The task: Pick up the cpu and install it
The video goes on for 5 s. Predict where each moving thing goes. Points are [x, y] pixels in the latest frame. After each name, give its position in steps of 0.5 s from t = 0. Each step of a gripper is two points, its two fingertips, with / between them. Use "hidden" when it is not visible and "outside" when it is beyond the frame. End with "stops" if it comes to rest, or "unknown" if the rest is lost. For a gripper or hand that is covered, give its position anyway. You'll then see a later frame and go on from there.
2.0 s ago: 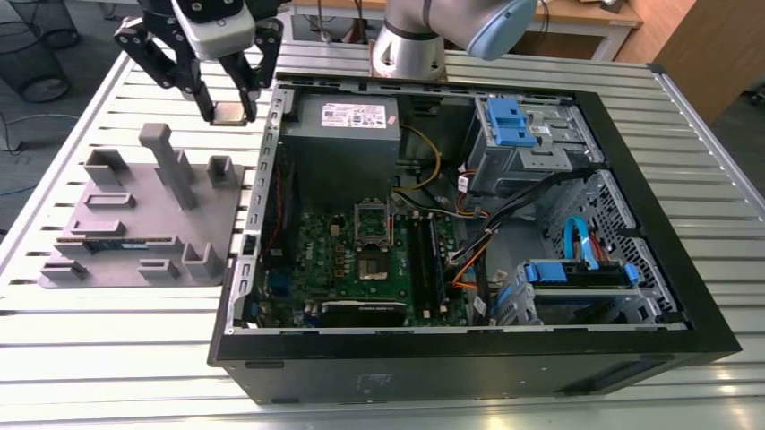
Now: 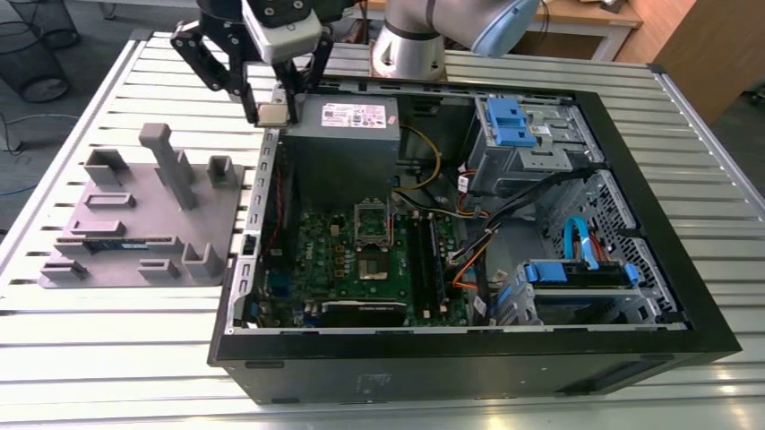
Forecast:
silver square CPU: [273, 115] [284, 115] [295, 116] [307, 116] [319, 116] [331, 117] [339, 117] [349, 118] [357, 118] [365, 118] [369, 118]
gripper: [296, 125]/[261, 127] [307, 125]/[271, 127] [317, 126]/[282, 127] [329, 126]/[294, 127] [342, 126]/[307, 127] [353, 126]/[318, 127] [361, 126]/[327, 127] [370, 126]/[336, 127] [378, 126]/[344, 127] [385, 126]/[351, 127] [389, 126]/[355, 127]

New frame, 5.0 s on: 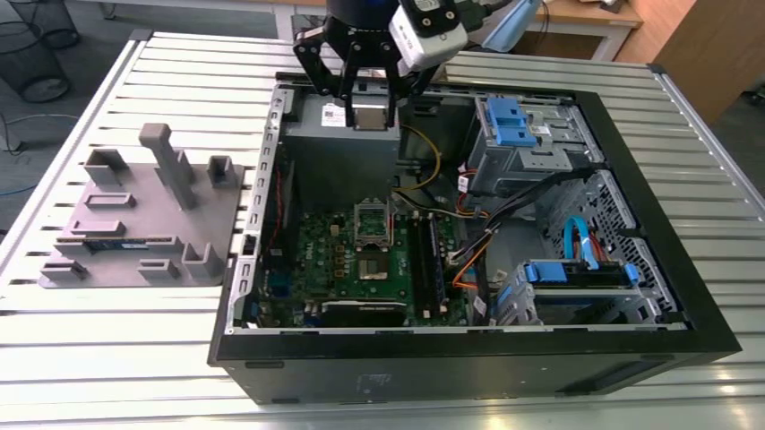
silver square CPU: [369, 118] [370, 119] [372, 119] [380, 120] [388, 120] [396, 120] [405, 121] stops
gripper: [389, 126]/[355, 127] [389, 126]/[355, 127] [392, 126]/[358, 127] [400, 127]/[366, 128] [408, 127]/[374, 128] [414, 127]/[380, 128] [423, 127]/[390, 128] stops

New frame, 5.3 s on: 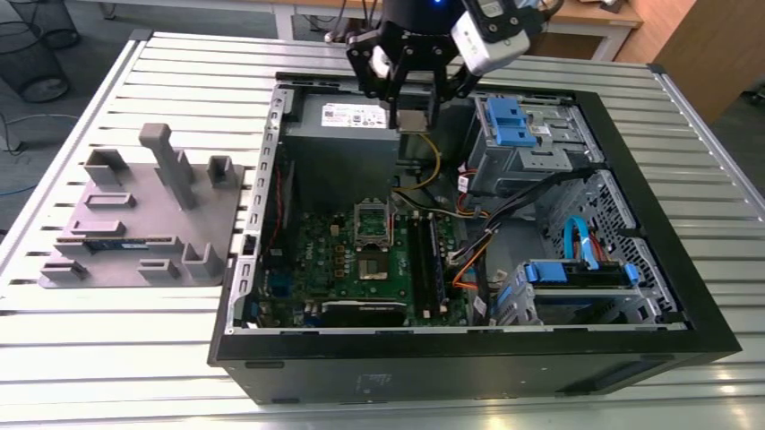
silver square CPU: [411, 121] [414, 121] [417, 122] [421, 122] [421, 127] [420, 136] [418, 146] [417, 153] [416, 157] stops
gripper: [430, 127]/[396, 128] [433, 127]/[399, 128] [438, 127]/[404, 129] [439, 128]/[406, 129] [440, 134]/[406, 135] [438, 143]/[404, 144] [437, 152]/[403, 153] [436, 160]/[401, 161] stops

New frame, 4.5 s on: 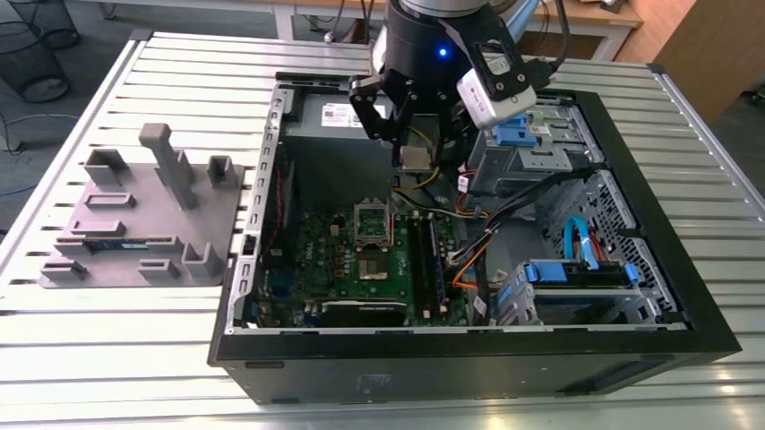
silver square CPU: [415, 159] [412, 161] [409, 164] [407, 166] [404, 169] [402, 172] [400, 177] [398, 182] [395, 188] [394, 194] [391, 200]
gripper: [434, 164]/[400, 165] [434, 164]/[400, 166] [434, 165]/[400, 166] [428, 169]/[394, 170] [423, 174]/[389, 175] [419, 180]/[386, 182] [418, 184]/[384, 186] [417, 188]/[384, 190] [415, 194]/[382, 195] [414, 201]/[381, 203] [412, 208]/[379, 209]

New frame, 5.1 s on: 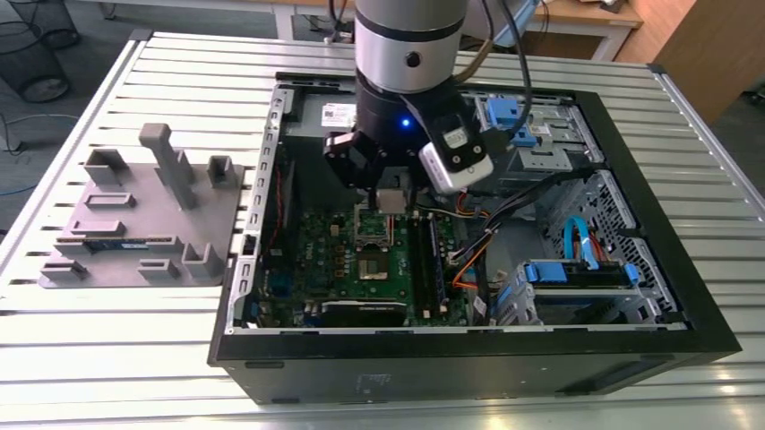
silver square CPU: [391, 202] [388, 206] [386, 210] [386, 211] [386, 211] [386, 212] [386, 213] [386, 213] [385, 215] [382, 220] [379, 224]
gripper: [411, 209]/[379, 210] [408, 214]/[376, 215] [406, 217]/[374, 218] [406, 218]/[374, 219] [406, 218]/[374, 219] [406, 218]/[374, 220] [406, 219]/[374, 220] [406, 219]/[374, 220] [405, 222]/[373, 223] [403, 227]/[371, 228] [399, 231]/[368, 232]

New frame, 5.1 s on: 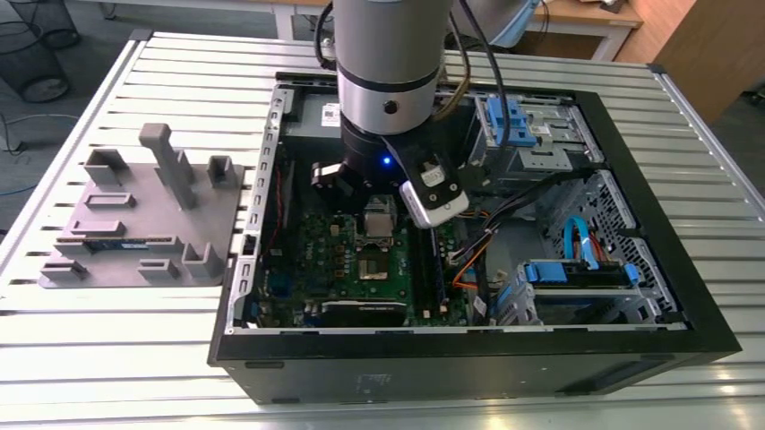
silver square CPU: [378, 225] [377, 230] [377, 235] [377, 240] [377, 243] [376, 244] [375, 247] [375, 248] [375, 249] [375, 252] [375, 256]
gripper: [399, 232]/[368, 233] [398, 236]/[367, 238] [398, 241]/[367, 243] [398, 247]/[367, 248] [397, 249]/[367, 251] [397, 250]/[367, 251] [397, 253]/[367, 254] [397, 253]/[367, 255] [396, 255]/[367, 257] stops

